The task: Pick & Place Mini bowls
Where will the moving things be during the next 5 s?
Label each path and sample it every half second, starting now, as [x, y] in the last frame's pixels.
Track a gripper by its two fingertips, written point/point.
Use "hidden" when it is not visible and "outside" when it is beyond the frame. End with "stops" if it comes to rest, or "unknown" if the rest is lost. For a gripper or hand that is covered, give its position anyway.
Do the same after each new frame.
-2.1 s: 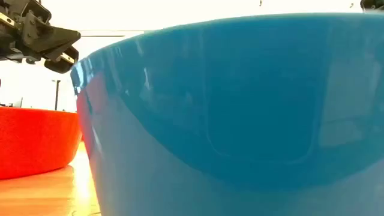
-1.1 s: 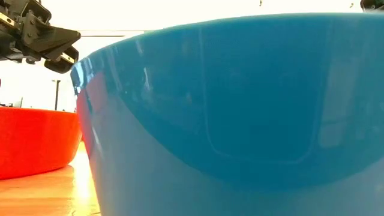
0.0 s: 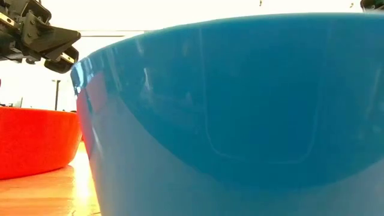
robot's left gripper: [78, 43]/[78, 43] [78, 43]/[78, 43] [78, 43]/[78, 43] [78, 43]/[78, 43] [80, 41]/[80, 41] [92, 23]/[92, 23] [90, 24]/[90, 24] [94, 17]/[94, 17] [94, 45]/[94, 45] [101, 66]/[101, 66] [108, 75]/[108, 75]
robot's right gripper: [328, 38]/[328, 38] [331, 5]/[331, 6] [307, 3]/[307, 3] outside outside outside outside outside outside stops

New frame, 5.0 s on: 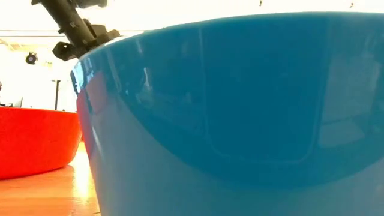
robot's left gripper: [108, 75]/[108, 75] [109, 94]/[111, 94] [101, 112]/[108, 112] [101, 118]/[107, 119] [103, 122]/[108, 124] [103, 127]/[104, 127] [109, 95]/[109, 95] [127, 54]/[127, 54] [140, 32]/[140, 32] [141, 40]/[141, 40] [141, 42]/[141, 42]

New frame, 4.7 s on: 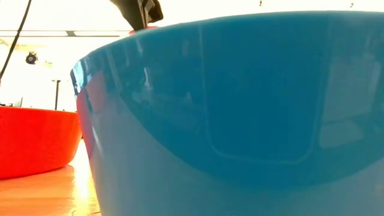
robot's left gripper: [142, 37]/[142, 37] [141, 42]/[141, 42] [142, 43]/[140, 41] [141, 36]/[138, 33] [152, 9]/[151, 7] outside outside stops
robot's right gripper: outside outside outside outside outside outside outside [263, 8]/[263, 8] [249, 46]/[249, 46] [250, 87]/[250, 87] [252, 109]/[252, 109]

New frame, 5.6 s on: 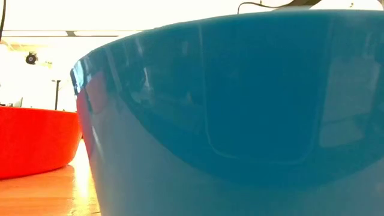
robot's right gripper: [249, 113]/[249, 113] [249, 122]/[249, 122] [249, 122]/[249, 122] [248, 122]/[248, 122] [246, 122]/[250, 122] [247, 132]/[251, 132] [249, 136]/[249, 136] [243, 101]/[243, 101] [236, 72]/[236, 72] [227, 72]/[227, 73] [224, 77]/[224, 77]

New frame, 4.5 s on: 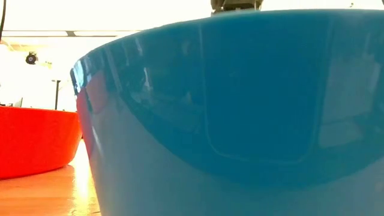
robot's right gripper: [227, 72]/[227, 73] [224, 77]/[224, 77] [215, 76]/[215, 77] [214, 76]/[214, 76] [212, 74]/[213, 77] [208, 62]/[209, 68] [240, 46]/[239, 50] [257, 56]/[257, 57] [248, 65]/[248, 65] [236, 66]/[236, 67] [244, 52]/[244, 53]

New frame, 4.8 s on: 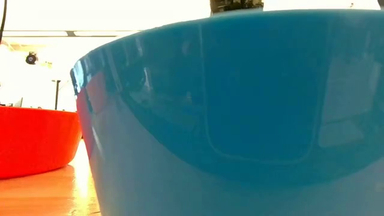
robot's left gripper: outside outside [140, 13]/[140, 13] [143, 16]/[143, 16] stops
robot's right gripper: [240, 64]/[240, 64] [237, 35]/[237, 36] [217, 35]/[217, 35] [204, 80]/[204, 80] [192, 107]/[193, 107] [183, 116]/[189, 118] [187, 129]/[194, 131] [185, 129]/[192, 131] [185, 134]/[191, 135] [187, 133]/[187, 133] [187, 98]/[187, 98]

